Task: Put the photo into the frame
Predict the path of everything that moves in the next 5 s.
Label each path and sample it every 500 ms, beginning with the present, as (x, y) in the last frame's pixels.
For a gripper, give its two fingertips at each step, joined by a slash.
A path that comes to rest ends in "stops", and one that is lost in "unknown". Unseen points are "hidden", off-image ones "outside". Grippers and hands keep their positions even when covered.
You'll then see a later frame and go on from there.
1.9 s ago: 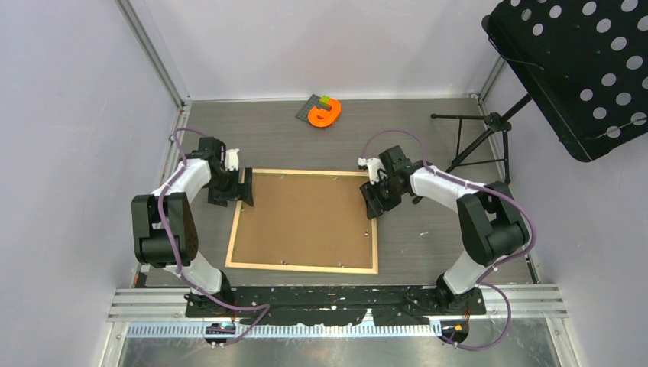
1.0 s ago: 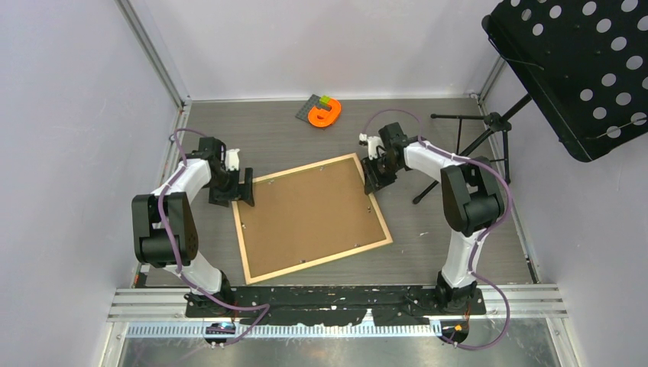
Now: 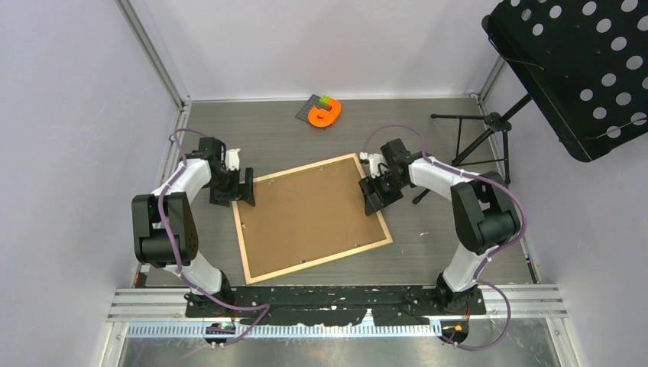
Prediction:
robot's left gripper: (230, 205)/(254, 204) (230, 205)/(254, 204) (230, 205)/(254, 204) (230, 205)/(254, 204) (230, 205)/(254, 204) (229, 204)/(253, 203) (229, 204)/(253, 203) (227, 200)/(252, 200) (221, 193)/(248, 197) stops
robot's right gripper: (367, 213)/(381, 206) (368, 211)/(380, 205) (367, 212)/(378, 205) (371, 209)/(377, 205) (372, 209)/(377, 205) (372, 208)/(377, 203) (372, 205)/(377, 198) (366, 203)/(376, 184) (363, 254)/(361, 231) (358, 264)/(353, 244) (351, 261)/(347, 246)

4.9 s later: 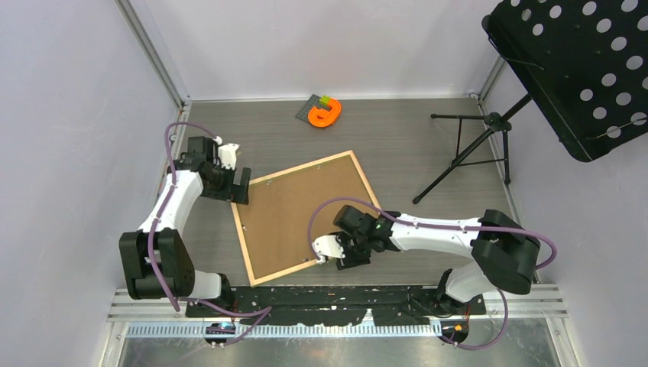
green wooden picture frame: (306, 214) (306, 214) (306, 212) (307, 200) (309, 188) (310, 177) (312, 176) (308, 172) (301, 172) (302, 175) (308, 178)
robot's left gripper: (221, 197)/(247, 202) (221, 197)/(248, 202) (224, 197)/(250, 204) (240, 197)/(261, 220) (260, 206)/(271, 238) (272, 192)/(278, 220) (277, 194)/(279, 203) (276, 192)/(277, 196) (274, 182)/(275, 187) (272, 185)/(272, 190) (271, 186)/(271, 191)
robot's right gripper: (352, 261)/(347, 245) (349, 257)/(345, 247) (347, 254)/(346, 249) (333, 233)/(333, 228) (325, 216)/(325, 212) (325, 214)/(326, 210) (326, 211)/(327, 207) (329, 203)/(335, 186) (340, 192)/(349, 163) (347, 194)/(353, 162) (340, 193)/(343, 170)

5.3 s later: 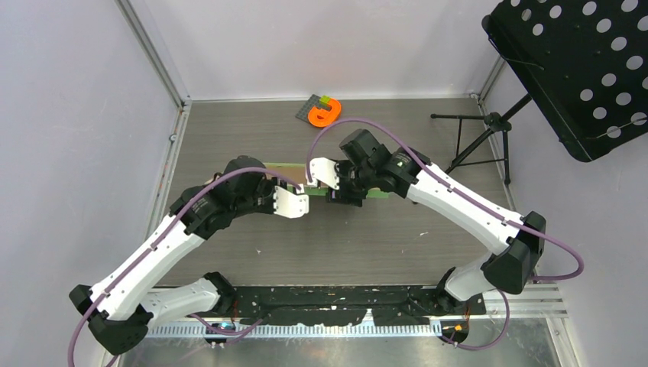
green wooden picture frame: (309, 179) (312, 160) (329, 146) (338, 140) (336, 154) (329, 177) (322, 199) (323, 203) (318, 203) (314, 200) (311, 197)
robot's left gripper: (270, 185)/(270, 190) (240, 135)/(261, 169) (235, 142)/(260, 173) (245, 153)/(268, 182) (252, 163)/(275, 189) (250, 200)/(272, 218) (256, 216)/(279, 220) (263, 213)/(286, 212) (262, 204)/(286, 202) (269, 179)/(292, 178) (287, 161)/(309, 165)
robot's right gripper: (341, 198)/(341, 180) (336, 175)/(341, 159) (347, 134)/(351, 129) (373, 113)/(378, 111) (375, 156)/(379, 156) (371, 188)/(374, 188) (371, 193)/(375, 193) (371, 202)/(383, 200) (365, 215)/(377, 208) (358, 243)/(365, 232) (344, 261)/(349, 248)

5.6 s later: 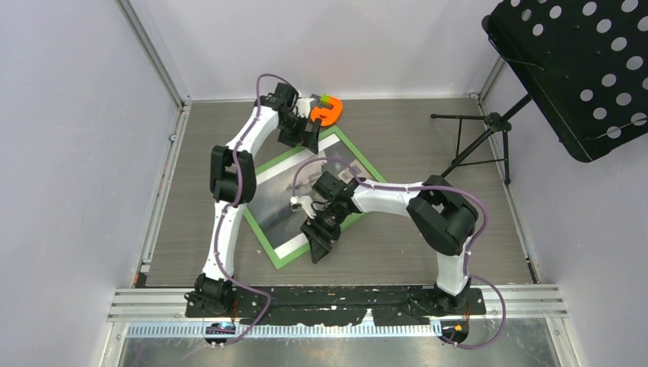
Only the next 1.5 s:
robot's left gripper: (299, 148)/(319, 153) (301, 141)/(321, 144) (241, 129)/(269, 136) (199, 166)/(232, 171)
robot's right gripper: (314, 260)/(320, 248) (282, 246)/(290, 228) (307, 196)/(322, 175) (368, 167)/(393, 151)

